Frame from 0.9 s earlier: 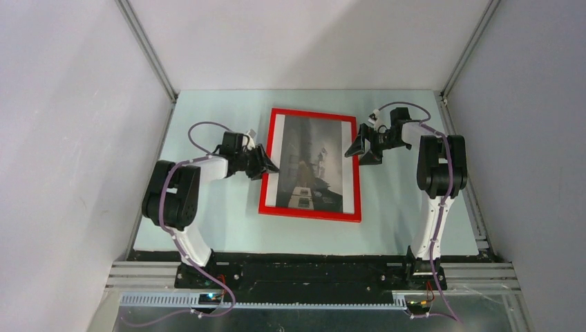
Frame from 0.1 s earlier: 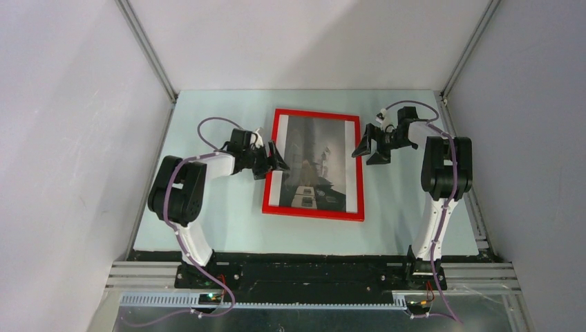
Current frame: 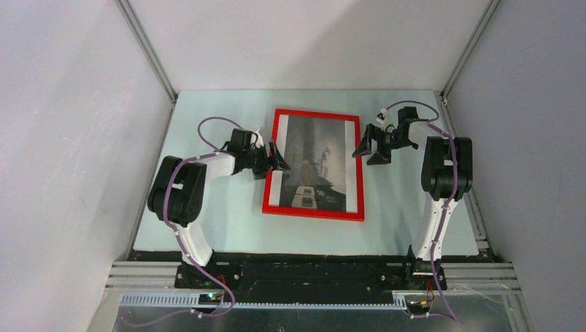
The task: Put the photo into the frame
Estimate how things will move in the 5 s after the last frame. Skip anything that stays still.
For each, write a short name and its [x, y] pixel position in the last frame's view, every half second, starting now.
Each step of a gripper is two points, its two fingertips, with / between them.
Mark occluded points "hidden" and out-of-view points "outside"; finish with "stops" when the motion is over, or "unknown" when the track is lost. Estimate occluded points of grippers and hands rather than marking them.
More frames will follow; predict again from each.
red picture frame with photo: [316, 163] [316, 164] [316, 166] [318, 165] [326, 165] [339, 166] [342, 167] [342, 167] [342, 167] [340, 167] [335, 165]
robot's left gripper: [274, 176]/[290, 169] [268, 177]/[286, 170] [260, 178]/[280, 172] [269, 180]/[289, 175] [293, 190]/[311, 189] [330, 202]/[344, 211] [291, 152]/[311, 158] [269, 137]/[288, 135] [275, 143]/[293, 139] [275, 153]/[292, 152] [266, 176]/[283, 177]
robot's right gripper: [354, 156]/[367, 163] [355, 157]/[369, 164] [356, 160]/[371, 166] [346, 153]/[362, 157] [352, 141]/[367, 143] [363, 131]/[381, 132] [384, 158]/[403, 155] [386, 199]/[404, 190] [386, 209]/[403, 200] [387, 196]/[405, 190] [379, 167]/[397, 165]

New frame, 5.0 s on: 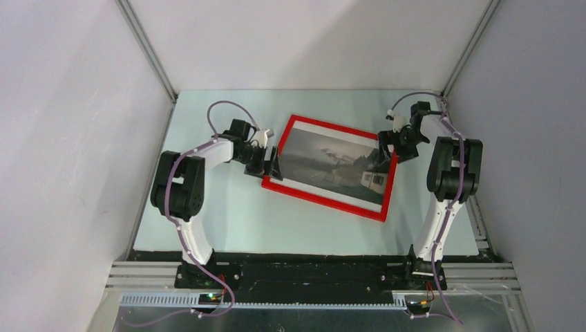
robot's left gripper: [266, 178]/[282, 179] [261, 192]/[277, 194] [255, 187]/[274, 191] [233, 162]/[256, 168] [204, 144]/[233, 149] [181, 152]/[213, 152] [182, 164]/[213, 162] stops
robot's right gripper: [378, 164]/[396, 162] [363, 147]/[380, 145] [368, 145]/[385, 145] [388, 133]/[410, 129] [408, 135]/[436, 131] [410, 161]/[440, 160] [403, 172]/[431, 171] [407, 175]/[436, 175] stops

